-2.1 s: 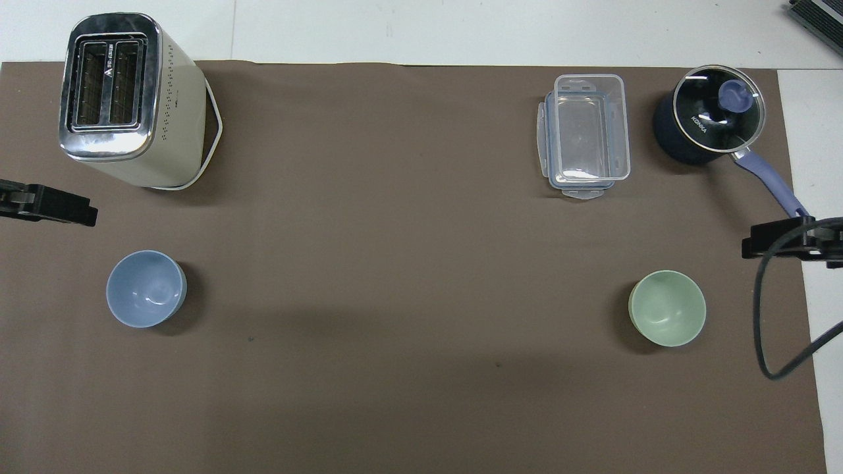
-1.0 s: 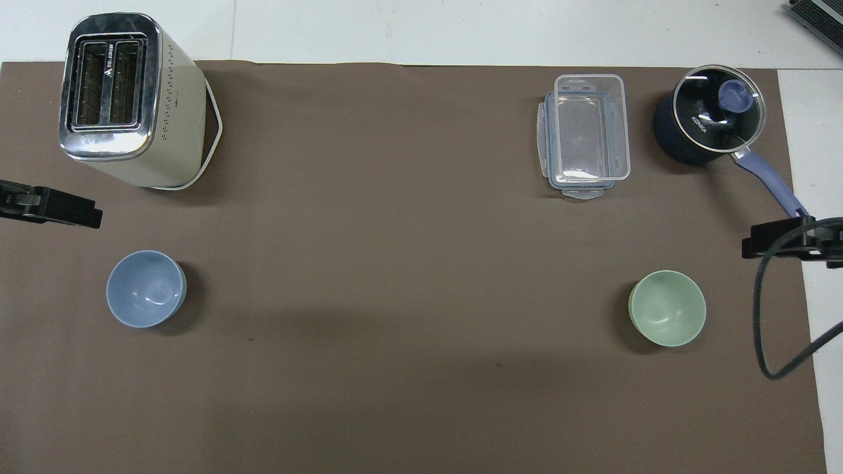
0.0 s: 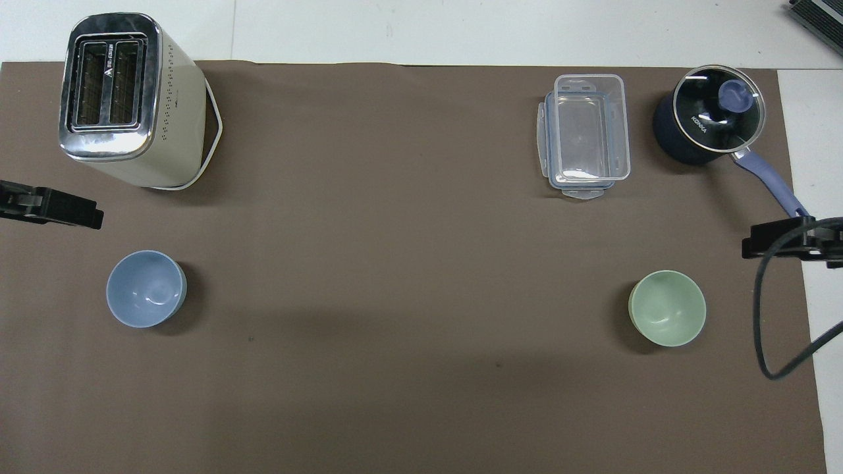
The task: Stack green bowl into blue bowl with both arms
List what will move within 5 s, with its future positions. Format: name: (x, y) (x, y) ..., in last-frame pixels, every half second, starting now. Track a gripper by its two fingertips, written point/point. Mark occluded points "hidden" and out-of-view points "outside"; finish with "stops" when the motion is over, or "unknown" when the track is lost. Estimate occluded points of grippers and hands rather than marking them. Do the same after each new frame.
robot's left gripper: (94, 218)/(19, 211) (95, 219)/(20, 211) (95, 219)/(21, 211) (94, 219)/(20, 212) (108, 227)/(37, 220) (100, 239)/(39, 229) (102, 242)/(50, 239) (127, 259)/(81, 260) (131, 276)/(104, 279) (121, 283)/(119, 283) (123, 278)/(121, 278)

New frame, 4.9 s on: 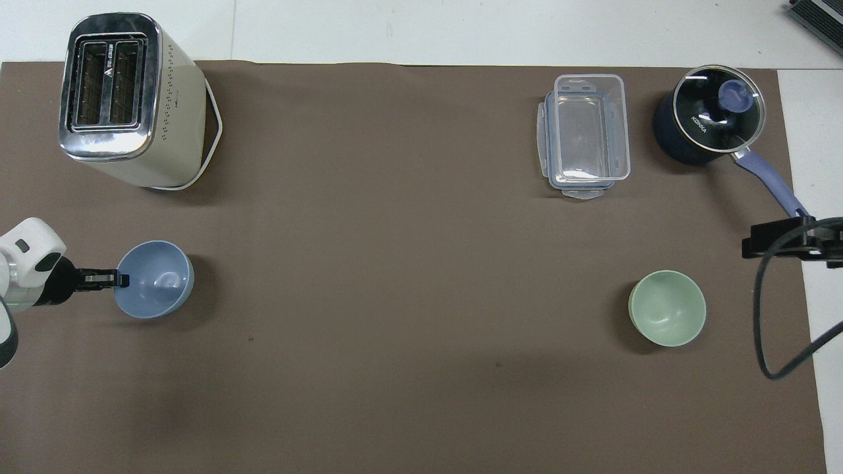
blue bowl: (154, 279) (169, 280) (276, 277) (339, 284) (375, 291) (388, 286) stops
robot's left gripper: (122, 280)/(120, 280) (149, 277)/(146, 277) (249, 274)/(247, 274) (347, 294)/(345, 294) (352, 292)/(350, 293) (355, 283)/(353, 284) (370, 279)/(347, 282) (317, 255)/(262, 256) (195, 224)/(131, 219) (101, 213)/(29, 210) (82, 207)/(4, 203)
robot's right gripper: (830, 258)/(749, 248) (830, 258)/(749, 248) (830, 258)/(749, 248) (830, 258)/(749, 248) (830, 258)/(749, 248) (830, 258)/(749, 248) (830, 258)/(749, 248) outside/(774, 246) outside/(786, 241) (809, 249)/(743, 251) (739, 267)/(688, 274)

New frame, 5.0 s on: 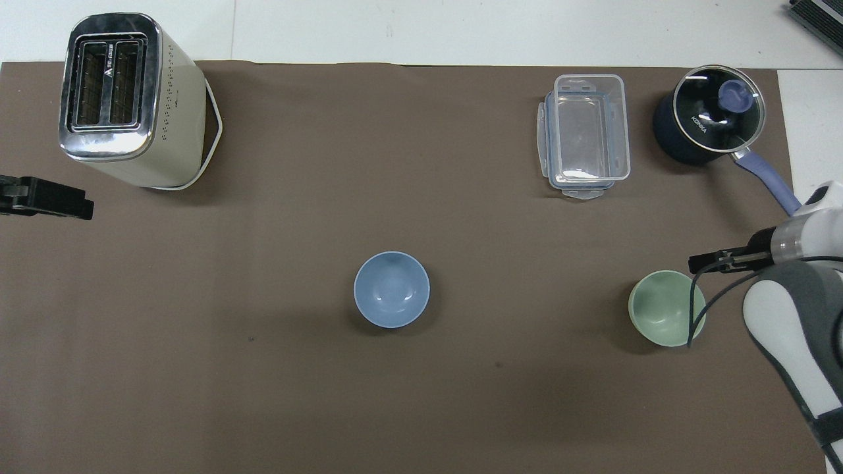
green bowl: (666, 308) (666, 308) (666, 306) (668, 296) (658, 277) (609, 267) (573, 270) (447, 292) (397, 301) stops
robot's right gripper: (739, 267)/(688, 274) (726, 292)/(681, 300) (708, 297)/(687, 302) (704, 290)/(702, 291) (706, 268)/(703, 269) (636, 261)/(633, 261) (509, 294)/(507, 294) (448, 305)/(445, 306) (430, 298)/(427, 298) stops

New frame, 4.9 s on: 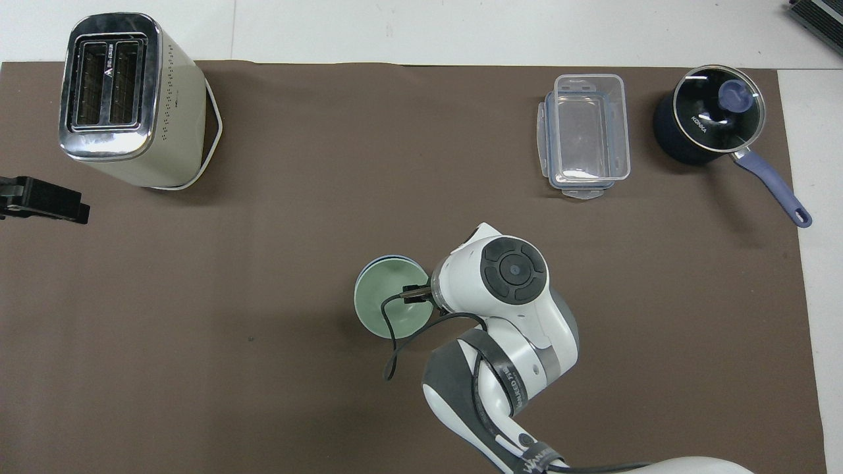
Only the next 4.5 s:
robot's right gripper: (433, 294)/(430, 294) (442, 283)/(414, 286) (536, 242)/(482, 242) (591, 233)/(527, 223) (678, 219)/(606, 196) (816, 243)/(742, 204) outside/(780, 247) (842, 267)/(762, 255) outside/(765, 243) outside/(763, 241)

